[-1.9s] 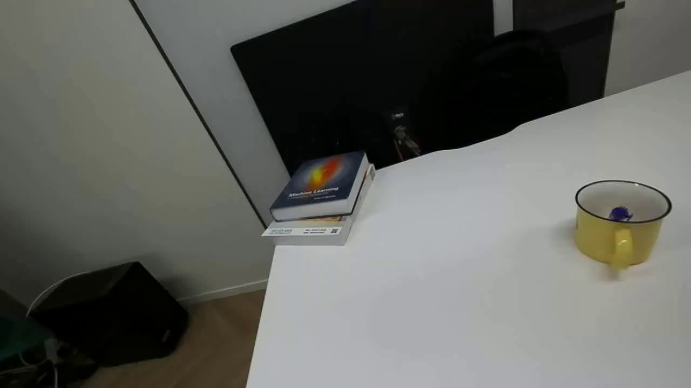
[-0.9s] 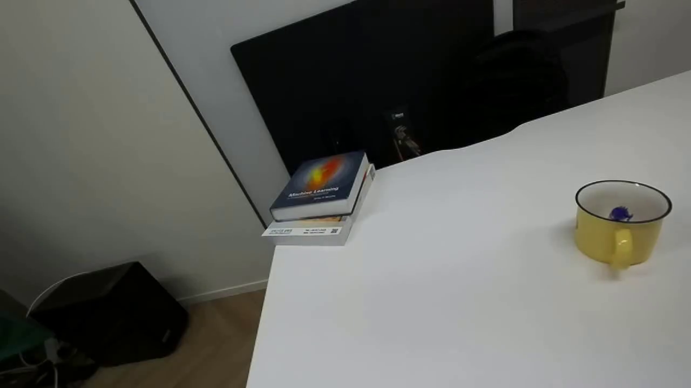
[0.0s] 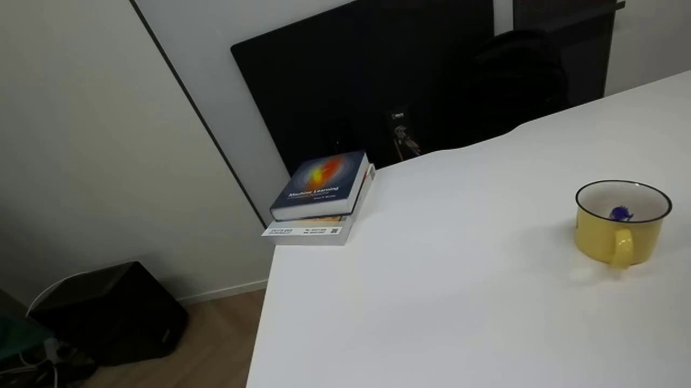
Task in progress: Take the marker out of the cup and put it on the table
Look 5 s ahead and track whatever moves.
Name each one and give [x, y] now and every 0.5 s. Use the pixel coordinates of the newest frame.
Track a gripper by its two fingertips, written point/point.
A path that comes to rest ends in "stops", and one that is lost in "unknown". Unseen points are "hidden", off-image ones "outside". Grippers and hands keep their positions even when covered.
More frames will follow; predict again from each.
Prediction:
gripper: outside outside outside outside [675, 164]/outside [620, 185]/[636, 246] [601, 180]/[614, 239] [611, 175]/[624, 234] [611, 169]/[624, 228] [613, 177]/[621, 215] [617, 195]/[618, 202]

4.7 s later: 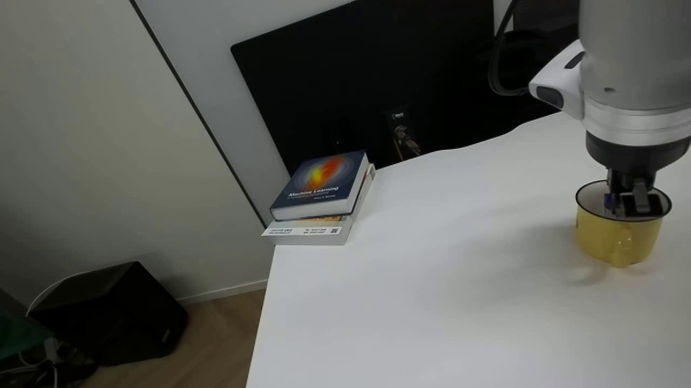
gripper: [614, 183]/[620, 211] [618, 199]/[618, 200] [617, 187]/[622, 217] [608, 170]/[617, 229] [593, 164]/[603, 224] [597, 181]/[603, 214] [601, 199]/[602, 205] [601, 195]/[604, 211] [600, 180]/[609, 227] [593, 168]/[603, 228] [592, 178]/[598, 217]

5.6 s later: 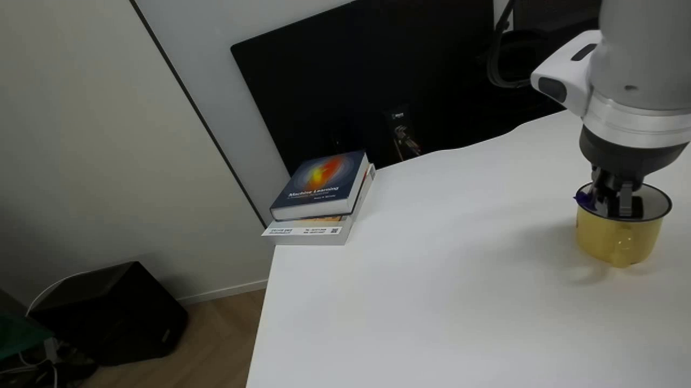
white marker with blue cap: [602, 214] [600, 189] [595, 162] [579, 154] [567, 209] [600, 273] [645, 296] [690, 327] hidden hidden hidden
gripper: [596, 196]/[597, 201] [595, 183]/[595, 188] [588, 139]/[588, 144] [571, 113]/[570, 118] [564, 182]/[564, 187] [600, 246]/[600, 251] [638, 256]/[641, 263] outside outside outside outside

